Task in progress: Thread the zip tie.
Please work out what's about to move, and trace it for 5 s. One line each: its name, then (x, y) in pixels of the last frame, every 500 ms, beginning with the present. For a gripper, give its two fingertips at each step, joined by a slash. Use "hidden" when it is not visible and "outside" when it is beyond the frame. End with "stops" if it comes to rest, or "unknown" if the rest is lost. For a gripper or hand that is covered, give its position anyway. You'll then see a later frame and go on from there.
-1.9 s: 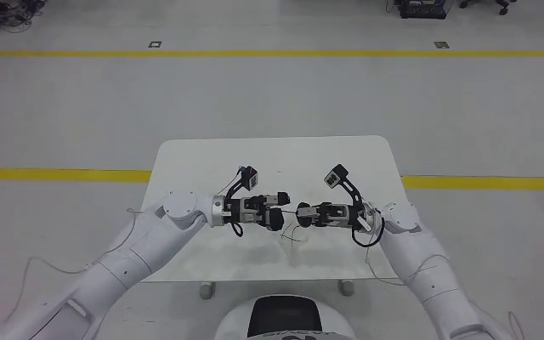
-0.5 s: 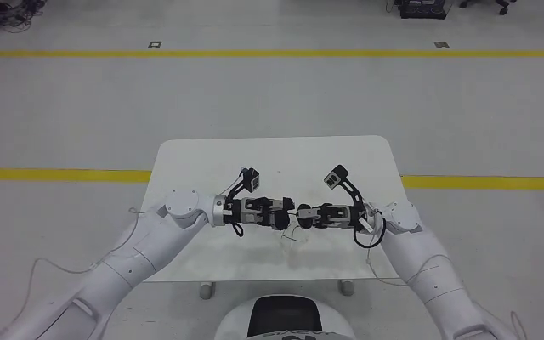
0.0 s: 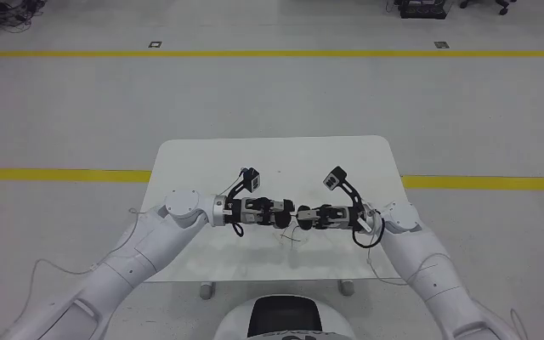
black zip tie: (283, 213) (281, 213) (280, 213) (280, 214) (280, 214) (279, 211) (277, 206) (272, 202) (265, 201) (255, 195) (245, 191)
robot's left gripper: (289, 217)/(292, 205) (291, 214)/(292, 210) (292, 215)/(293, 213) (293, 215)/(293, 214) (293, 214)/(293, 214) (291, 212)/(291, 212) (291, 207)/(291, 207) (284, 200)/(284, 200) (278, 199)/(278, 198) (267, 193)/(267, 192) (257, 188)/(257, 188)
robot's right gripper: (296, 216)/(296, 216) (294, 215)/(294, 216) (295, 214)/(294, 214) (293, 214)/(293, 215) (293, 215)/(293, 215) (299, 208)/(295, 216) (315, 200)/(301, 219) stops

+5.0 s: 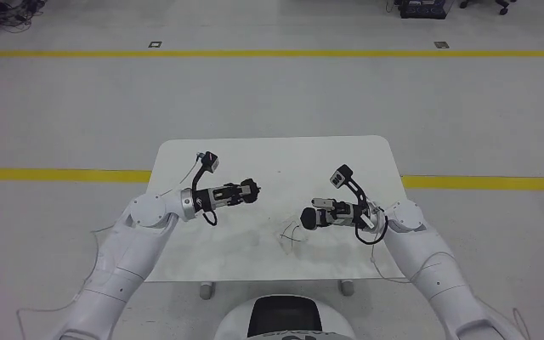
robot's right gripper: (315, 200)/(301, 219) (297, 197)/(305, 215) (281, 212)/(309, 227) (278, 211)/(311, 219) (276, 217)/(315, 220) (280, 222)/(322, 225) (282, 226)/(326, 228) (282, 224)/(324, 230) (274, 223)/(316, 226) (274, 224)/(316, 228) (268, 230)/(310, 230)

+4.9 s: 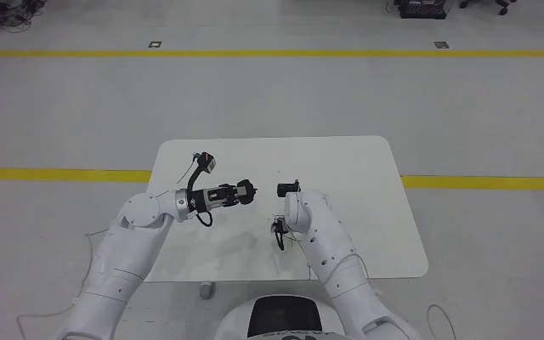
robot's right gripper: (268, 229)/(310, 230) (278, 232)/(303, 232) (282, 234)/(300, 235) (283, 235)/(299, 236) (285, 235)/(299, 236) (285, 233)/(300, 233) (288, 233)/(298, 233) (288, 233)/(297, 233) (285, 232)/(299, 232) (292, 233)/(296, 233) (294, 233)/(294, 233)

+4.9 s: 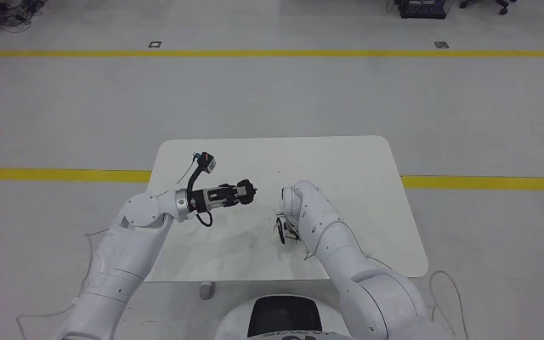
black zip tie: (241, 193) (241, 193) (241, 193) (241, 193) (241, 193) (241, 193) (241, 193) (241, 193) (242, 194) (244, 201) (246, 205)
black zip tie: (297, 235) (295, 234) (294, 232) (293, 227) (291, 217) (284, 209) (278, 203) (276, 194) (274, 183) (277, 182) (279, 181)
robot's right gripper: (294, 233)/(295, 233) (292, 231)/(293, 231) (294, 229)/(294, 229) (292, 220)/(292, 220) (287, 212)/(288, 212) (282, 205)/(283, 205) (277, 200)/(277, 200) (279, 184)/(279, 184) (273, 180)/(273, 180) (278, 173)/(279, 173) (277, 179)/(278, 179)

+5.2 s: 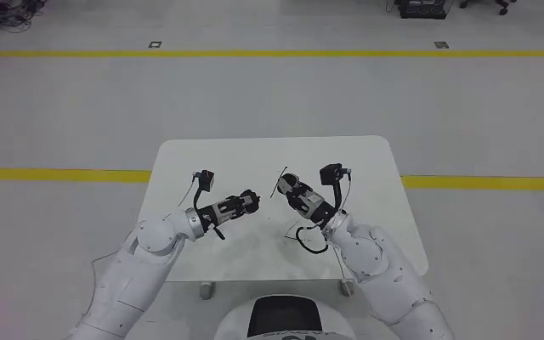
black zip tie: (278, 183) (276, 183) (273, 183) (271, 182) (270, 182) (267, 183) stops
robot's right gripper: (277, 179)/(277, 179) (274, 182)/(275, 182) (273, 181)/(273, 181) (270, 180)/(271, 180) (269, 180)/(270, 180) (267, 180)/(267, 180) stops

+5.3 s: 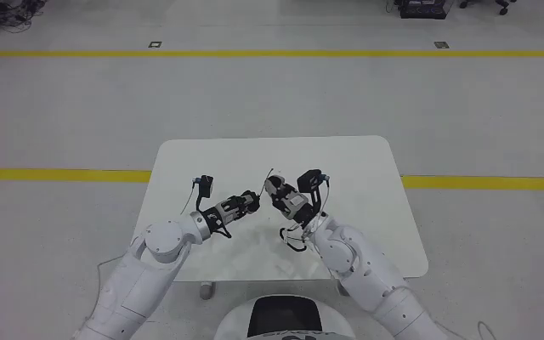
black zip tie: (246, 203) (246, 203) (246, 212) stops
black zip tie: (264, 183) (267, 181) (270, 185) (270, 188) (267, 191) (264, 193) (264, 194) (264, 194) (262, 195) stops
robot's left gripper: (256, 196)/(256, 196) (256, 196)/(256, 196) (256, 204)/(256, 204) (253, 208)/(253, 208) (257, 207)/(257, 207) stops
robot's right gripper: (264, 180)/(265, 180) (266, 180)/(266, 179) (269, 184)/(269, 183) (268, 188)/(268, 188) (265, 190)/(265, 190) (263, 191)/(264, 191) (263, 192)/(263, 192) (263, 193)/(263, 193) (262, 193)/(262, 193) stops

